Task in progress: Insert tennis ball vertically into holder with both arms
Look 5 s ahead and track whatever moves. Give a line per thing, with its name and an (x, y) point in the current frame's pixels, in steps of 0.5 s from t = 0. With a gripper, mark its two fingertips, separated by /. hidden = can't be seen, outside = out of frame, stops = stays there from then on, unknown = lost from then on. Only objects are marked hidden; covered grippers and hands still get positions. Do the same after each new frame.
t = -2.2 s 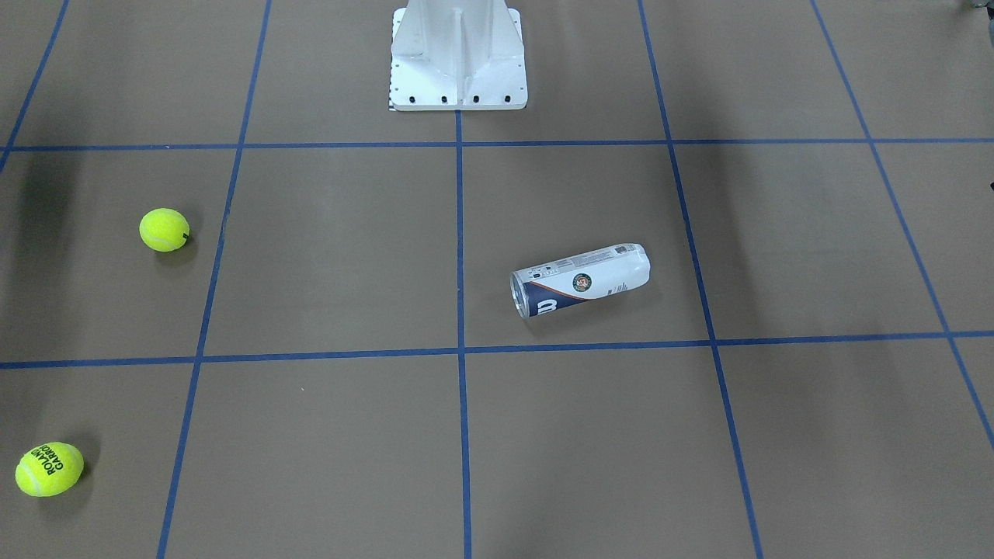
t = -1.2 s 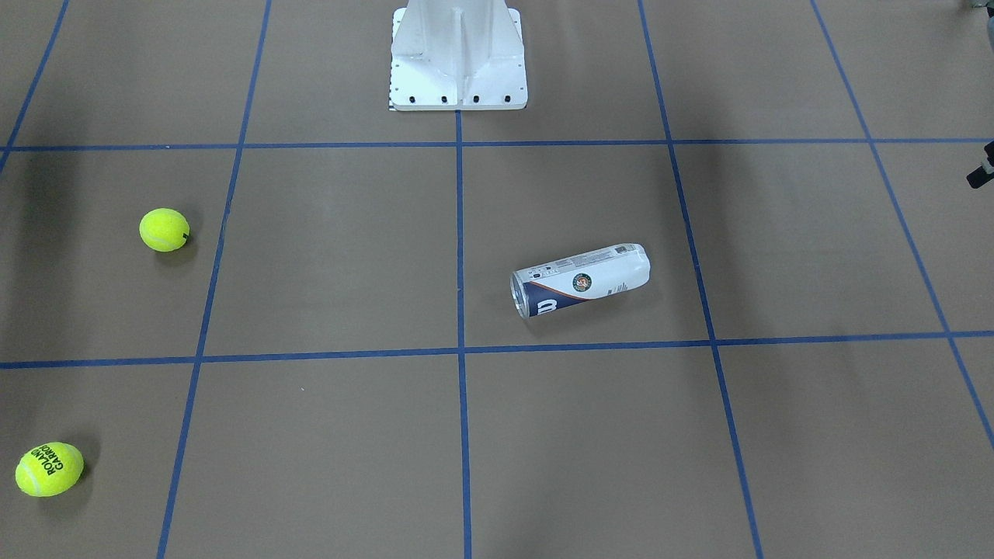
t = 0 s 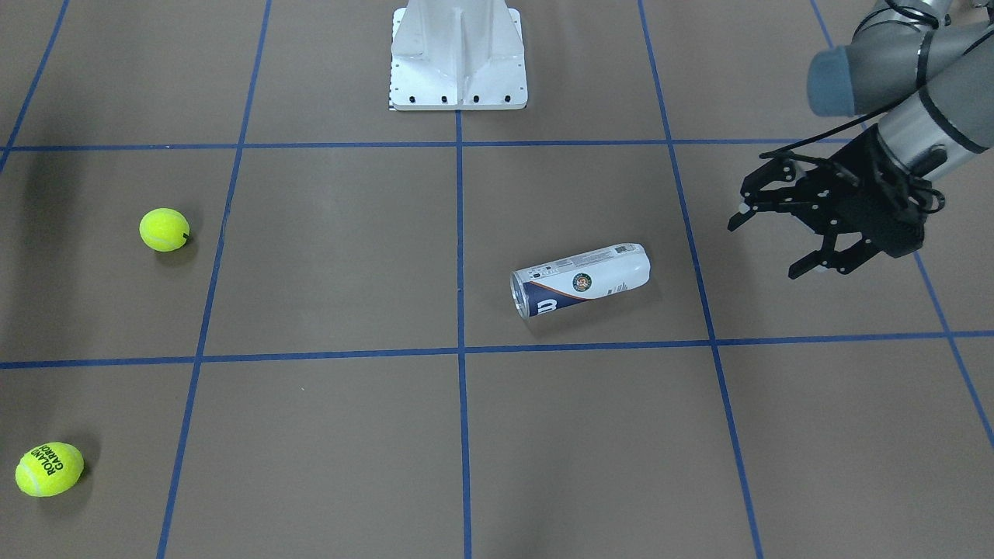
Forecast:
clear tennis ball can: (581, 281) (581, 281) (581, 281) (581, 281) (581, 281) (581, 281) (581, 281) (581, 281) (580, 281) (572, 278) (549, 271)
robot's left gripper: (788, 272)/(734, 229) (693, 278)/(644, 230) (604, 287)/(568, 234) (561, 297)/(532, 252) (539, 299)/(516, 259) (533, 306)/(513, 263) (532, 308)/(512, 263) (532, 314)/(512, 269) (534, 319)/(516, 275) (520, 316)/(505, 277) (511, 300)/(481, 257)

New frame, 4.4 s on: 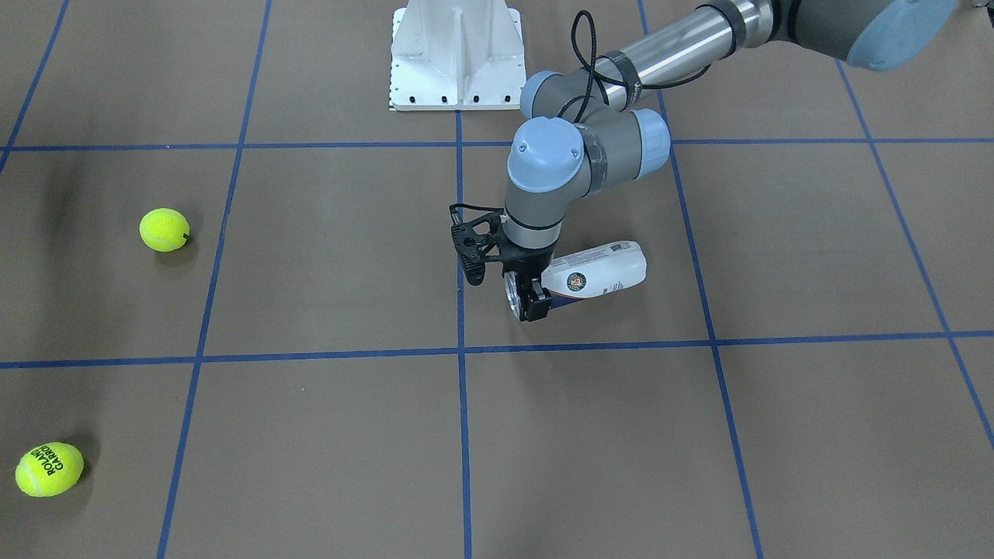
clear tennis ball can: (576, 279) (553, 273) (530, 266) (506, 252) (483, 233) (460, 214) stops
robot's left gripper: (525, 317)/(509, 278) (512, 304)/(485, 261) (531, 291)/(483, 243) (517, 273)/(470, 219) (485, 251)/(446, 200) (474, 226)/(439, 179) (476, 210)/(442, 166) (474, 208)/(440, 165) (475, 214)/(440, 173) stops
robot's right gripper: outside outside outside (4, 247)/outside (14, 241)/outside (27, 234)/outside (56, 230)/outside (114, 230)/(53, 237) (167, 222)/(110, 227) (186, 227)/(129, 231) (192, 231)/(137, 234)

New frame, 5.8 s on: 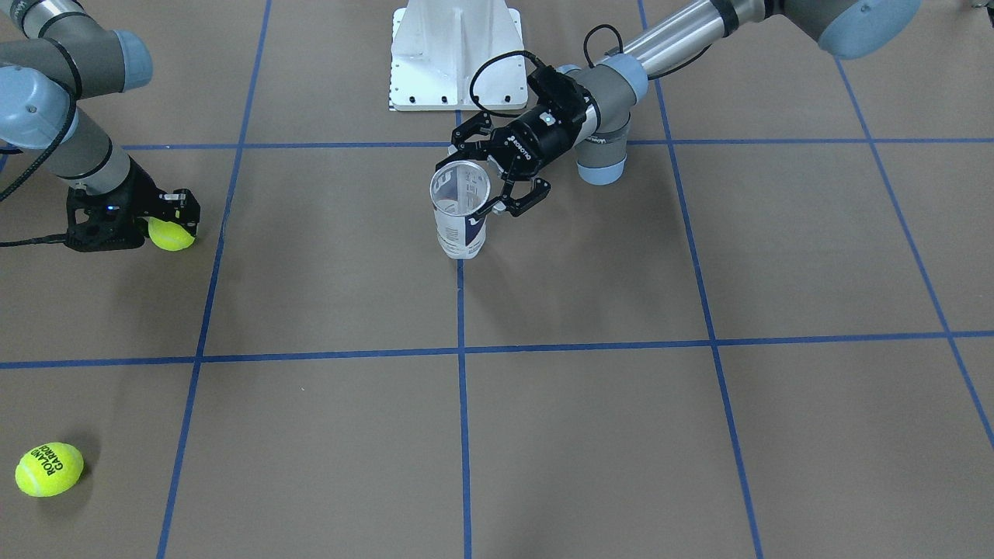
yellow tennis ball: (172, 230) (227, 226) (302, 197) (379, 166) (428, 151) (439, 158) (444, 165) (443, 172) (442, 177) stops
robot's left gripper: (473, 214)/(438, 173) (472, 214)/(438, 173) (469, 215)/(435, 174) (461, 214)/(427, 174) (455, 212)/(422, 173) stops
robot's right gripper: (197, 231)/(157, 234) (249, 228)/(208, 230) (338, 190)/(293, 189) (417, 154)/(371, 153) (461, 149)/(416, 147) (468, 161)/(424, 158) (472, 169)/(428, 165) (470, 177)/(426, 172) (462, 182)/(419, 177) (464, 185)/(411, 178) (469, 182)/(408, 175)

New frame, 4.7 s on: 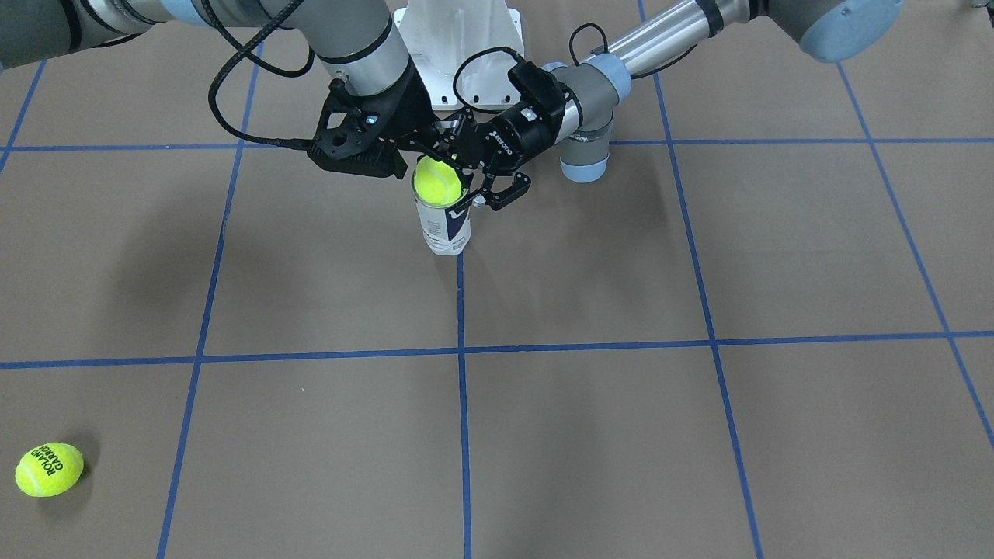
yellow tennis ball: (440, 180) (442, 181) (444, 182) (445, 196) (446, 215) (444, 219) (443, 221) (441, 220) (439, 217) (442, 222) (446, 228)
robot's left gripper: (453, 206)/(420, 166) (454, 207)/(422, 167) (456, 208)/(423, 168) (468, 213)/(429, 169) (470, 214)/(430, 169) (467, 212)/(429, 171) (459, 204)/(424, 165) (451, 193)/(418, 154) (449, 186)/(416, 147) stops
robot's right gripper: (468, 183)/(407, 176) (470, 181)/(409, 174) (468, 179)/(407, 172) (457, 178)/(396, 171) (401, 201)/(342, 192) (355, 225)/(294, 215) (316, 242)/(255, 231) (249, 282)/(185, 269) (181, 338)/(115, 320) (143, 367)/(76, 350) (114, 378)/(46, 362)

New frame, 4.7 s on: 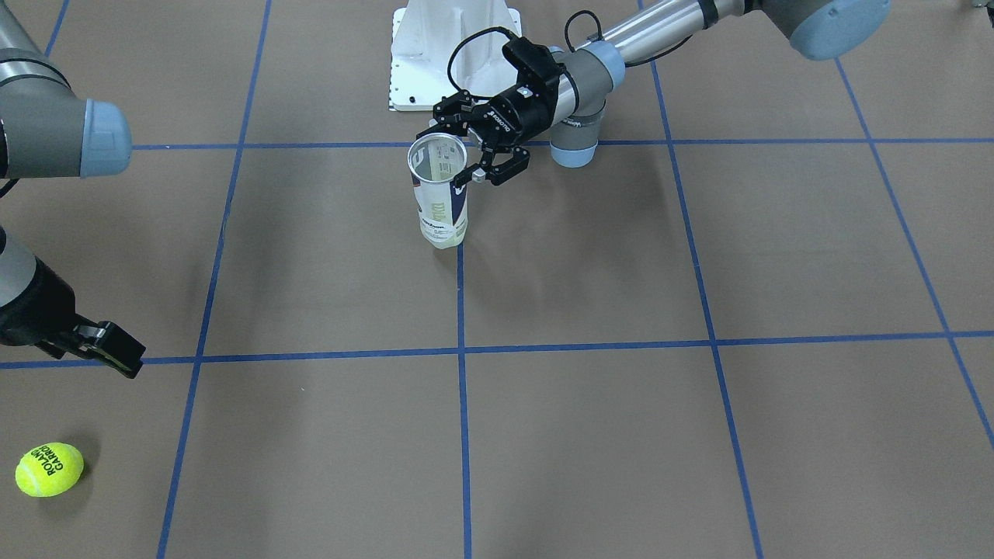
yellow tennis ball with black lettering: (50, 469) (50, 469) (50, 469) (50, 469) (50, 469) (50, 469) (51, 470) (96, 421) (199, 331) (329, 229) (447, 137)
robot's right gripper: (136, 370)/(69, 353) (100, 384)/(32, 368) (66, 418)/outside (67, 455)/(4, 435) (66, 469)/(6, 448) (75, 473)/(19, 451) (76, 475)/(30, 457) (101, 451)/(62, 434) (245, 303)/(211, 282) (403, 175)/(367, 160) (470, 140)/(434, 127)

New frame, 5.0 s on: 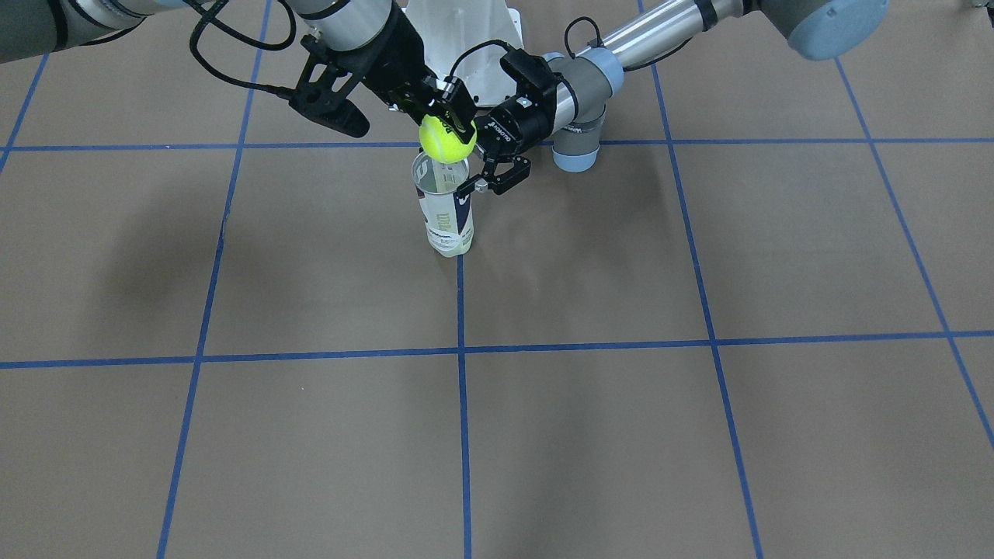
yellow tennis ball with black lettering: (447, 137) (442, 146) (438, 156) (440, 166) (449, 206) stops
robot's left gripper: (456, 191)/(422, 157) (456, 191)/(422, 157) (455, 191)/(421, 157) (457, 191)/(421, 155) (457, 191)/(421, 155) (460, 181)/(420, 141) (519, 153)/(469, 111) (715, 199)/(641, 179) (829, 277)/(750, 265) (973, 332)/(895, 324) outside/(932, 271)
robot's right gripper: (469, 139)/(432, 127) (466, 148)/(430, 136) (458, 159)/(423, 145) (456, 167)/(418, 152) (461, 169)/(411, 148) (440, 184)/(390, 162) (360, 231)/(310, 208) (254, 295)/(199, 272) (119, 357)/(53, 339) (20, 366)/outside outside

